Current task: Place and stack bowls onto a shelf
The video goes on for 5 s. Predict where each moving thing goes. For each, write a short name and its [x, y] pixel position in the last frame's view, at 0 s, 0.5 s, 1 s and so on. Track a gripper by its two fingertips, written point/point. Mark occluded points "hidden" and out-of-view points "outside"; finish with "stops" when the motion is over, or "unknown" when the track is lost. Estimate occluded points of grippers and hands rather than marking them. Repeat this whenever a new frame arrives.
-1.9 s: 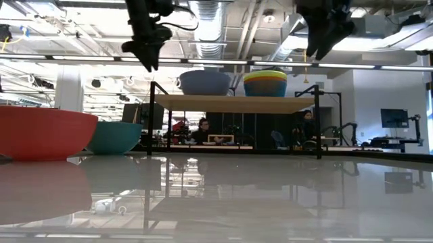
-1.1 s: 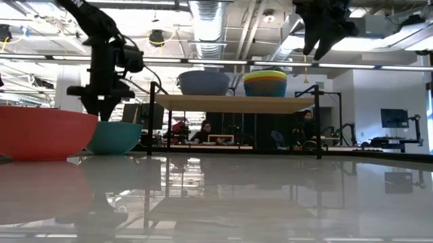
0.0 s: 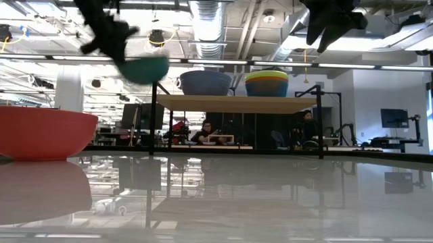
teal bowl: [143, 70] [186, 39] [205, 60] [207, 60] [206, 63] [204, 77] [205, 76] stops
left gripper: [120, 65]/[124, 64] [167, 42]/[170, 40] [186, 59]/[189, 57] [188, 61]/[192, 59] [188, 62]/[191, 60] [190, 70]/[195, 68] [194, 62]/[202, 59] [195, 69]/[204, 66] [196, 49]/[202, 45] [190, 29]/[194, 24] [147, 16]/[152, 7]
right gripper: [309, 45]/[319, 53] [304, 44]/[316, 52] [319, 41]/[333, 48] [324, 37]/[338, 45] [320, 38]/[334, 45] [314, 37]/[329, 45] [311, 35]/[325, 44] [305, 28]/[319, 39] [287, 24]/[302, 38] [255, 40]/[275, 59] [282, 7]/[294, 32]

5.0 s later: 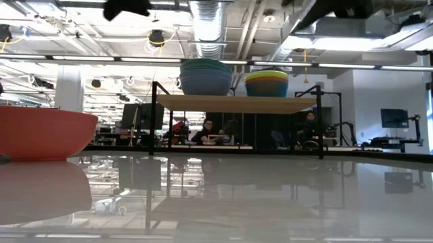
red bowl: [38, 132] [38, 132] [38, 132] [38, 132] [40, 132] [43, 130] [49, 133] [87, 110] [112, 63] [150, 43] [176, 44]
left gripper: [147, 16]/[152, 7] [106, 24]/[108, 13] [62, 88]/[70, 84] [45, 120]/[56, 115] [51, 128]/[60, 124] [53, 136]/[58, 132] [61, 138]/[64, 136] [81, 106]/[85, 105] [99, 64]/[102, 62] [130, 49]/[134, 47] [159, 46]/[163, 44]
right gripper: [282, 7]/[294, 32] [272, 0]/[271, 15] [267, 26]/[280, 52] [247, 37]/[266, 61] [239, 43]/[258, 65] [243, 35]/[263, 59] [249, 32]/[270, 56] [274, 41]/[293, 63] [274, 0]/[279, 27] outside [211, 19]/[224, 28]

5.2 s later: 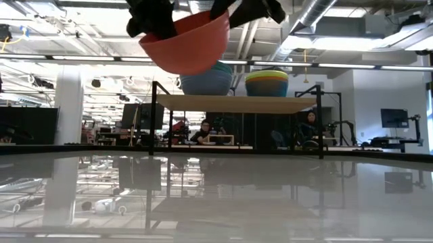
red bowl: [187, 44] [190, 41] [194, 36] [198, 22] [203, 12] [214, 33] [213, 61] [207, 71] [204, 70] [201, 69] [200, 68]
left gripper: [170, 45]/[175, 43] [162, 41]/[166, 38] [164, 36]/[169, 34] outside outside [131, 31]/[139, 25] [146, 40]/[154, 35] [157, 46]/[163, 42] [158, 47]/[164, 42] [160, 47]/[164, 43] [126, 47]/[130, 45]
right gripper: [211, 19]/[224, 28] [221, 28]/[225, 32] [226, 30]/[229, 33] [230, 21]/[233, 23] [234, 10]/[237, 13] [237, 32]/[239, 34] [232, 57]/[234, 59] [226, 65]/[230, 68] [223, 63]/[229, 68] [220, 60]/[227, 67] [219, 32]/[227, 39]

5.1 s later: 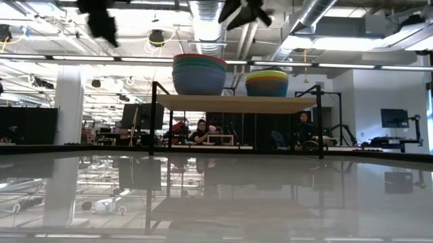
beige bowl: hidden hidden hidden hidden hidden [149, 0] [184, 0] [189, 11] [197, 46] [200, 60] [200, 59]
left gripper: [115, 47]/[118, 45] [10, 70]/[18, 66] [0, 101]/[0, 97] [0, 130]/[0, 127] [53, 77]/[54, 76] [125, 0]/[129, 0] [156, 0]/[159, 0] [166, 13]/[169, 11] [176, 47]/[179, 45] [179, 55]/[186, 53] [184, 39]/[191, 33]
right gripper: [219, 22]/[227, 30] [248, 27]/[257, 38] [279, 23]/[290, 36] [282, 19]/[292, 36] [311, 18]/[319, 31] [351, 20]/[356, 24] [304, 24]/[314, 43] [292, 34]/[302, 52] [308, 36]/[318, 48] [313, 40]/[323, 49] [317, 31]/[326, 39]

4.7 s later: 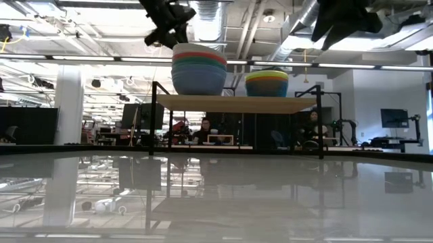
left gripper: [178, 52]/[187, 49] [188, 30]/[193, 22] outside outside [162, 17]/[162, 12] [158, 7]/[158, 5] [154, 0]/[154, 0] [140, 22]/[140, 18] [120, 26]/[120, 22] [113, 36]/[113, 33] [110, 50]/[109, 46]
right gripper: [313, 42]/[322, 51] [320, 23]/[328, 32] outside outside outside outside [319, 0]/[320, 0] [339, 2]/[340, 0] [352, 19]/[352, 16] [353, 29]/[354, 25] [352, 35]/[353, 32]

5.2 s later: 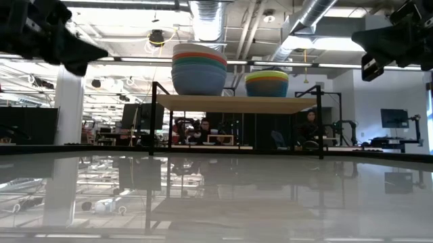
left gripper: [108, 55]/[108, 52] [108, 55]/[108, 52] [108, 55]/[108, 52] [109, 57]/[109, 54] [112, 61]/[111, 58] stops
right gripper: [352, 38]/[353, 34] [352, 38]/[353, 35] [352, 39]/[353, 35] [352, 43]/[353, 39] [352, 51]/[353, 48] [352, 56]/[353, 53] stops

